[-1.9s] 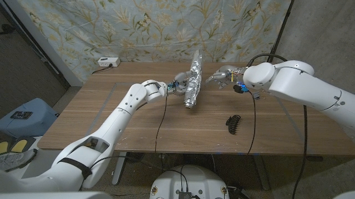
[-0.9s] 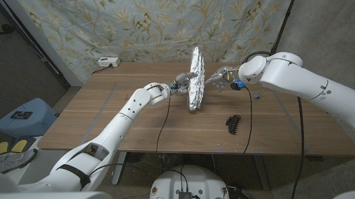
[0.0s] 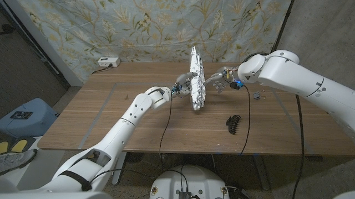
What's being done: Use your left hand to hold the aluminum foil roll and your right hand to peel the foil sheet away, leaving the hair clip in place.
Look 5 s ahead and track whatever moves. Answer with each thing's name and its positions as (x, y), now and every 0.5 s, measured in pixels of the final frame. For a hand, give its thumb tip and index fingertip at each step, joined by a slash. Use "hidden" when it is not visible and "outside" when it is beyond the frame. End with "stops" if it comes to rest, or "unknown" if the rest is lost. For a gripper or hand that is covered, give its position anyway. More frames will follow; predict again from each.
aluminum foil roll with sheet: (197, 80) (198, 80) (199, 81) (201, 81) (202, 81) (202, 81) (202, 81) (204, 82) (206, 83) (207, 84) (208, 86)
right hand: (204, 83)/(207, 82) (204, 84)/(208, 83) (205, 84)/(209, 83) (208, 83)/(210, 84) (211, 82)/(211, 84) (213, 81)/(213, 84) (214, 81)/(214, 83) (215, 81)/(215, 83) (217, 80)/(217, 82) stops

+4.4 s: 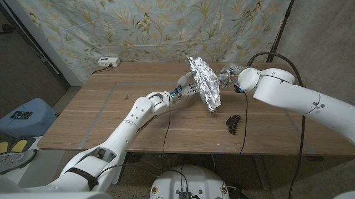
aluminum foil roll with sheet: (206, 83) (207, 86) (209, 87) (211, 87) (212, 87) (214, 87) (214, 86) (215, 86) (217, 84) (219, 83) (220, 83)
left hand: (196, 72)/(202, 83) (194, 75)/(203, 86) (197, 75)/(205, 87) (200, 75)/(207, 87) (201, 75)/(208, 87) (202, 75)/(209, 88) stops
right hand: (218, 80)/(217, 82) (219, 79)/(219, 81) (220, 79)/(220, 81) (221, 79)/(221, 81) (223, 79)/(224, 81) (226, 78)/(226, 81) (229, 75)/(230, 77) (232, 72)/(232, 75) (235, 68)/(235, 71) (238, 64)/(238, 68) (242, 64)/(243, 67)

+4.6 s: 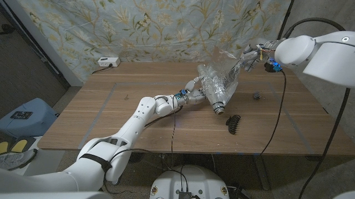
left hand: (203, 77)/(211, 90) (202, 77)/(209, 90) (200, 77)/(208, 90) (199, 77)/(206, 90) stops
right hand: (239, 64)/(239, 67) (242, 64)/(243, 67) (246, 64)/(248, 67) (250, 65)/(252, 67) (254, 64)/(257, 67) (254, 60)/(257, 64) (249, 58)/(256, 63) (241, 61)/(253, 69) (233, 65)/(247, 75) (229, 69)/(242, 77) (232, 71)/(240, 77)

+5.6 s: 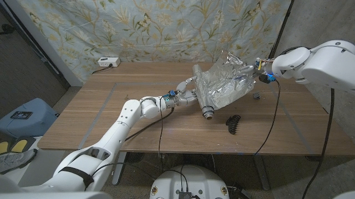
aluminum foil roll with sheet: (222, 84) (226, 84) (229, 83) (232, 83) (233, 82) (234, 81) (235, 79) (234, 78) (232, 77) (229, 78) (226, 79)
left hand: (197, 77)/(204, 91) (198, 78)/(205, 92) (199, 78)/(206, 92) (199, 78)/(207, 93) (198, 79)/(205, 93) (198, 79)/(204, 92) (198, 77)/(204, 91) (196, 76)/(202, 90) (192, 76)/(198, 89) (188, 77)/(194, 90) (185, 79)/(192, 92)
right hand: (236, 72)/(240, 76) (240, 71)/(244, 76) (244, 71)/(247, 75) (247, 70)/(251, 74) (250, 69)/(253, 73) (253, 67)/(256, 72) (256, 66)/(259, 70) (258, 65)/(261, 69) (258, 64)/(261, 69) (257, 64)/(260, 69) (254, 66)/(257, 70)

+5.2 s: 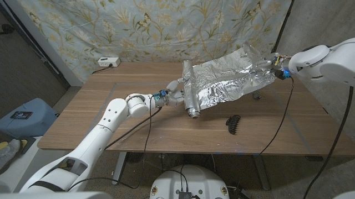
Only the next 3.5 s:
aluminum foil roll with sheet: (225, 80) (222, 82) (219, 83) (217, 82) (217, 83) stops
left hand: (184, 80)/(191, 93) (181, 81)/(188, 95) (179, 82)/(186, 95) (177, 81)/(184, 95) (176, 81)/(183, 95) stops
right hand: (252, 66)/(256, 71) (248, 68)/(251, 73) (244, 70)/(247, 75) stops

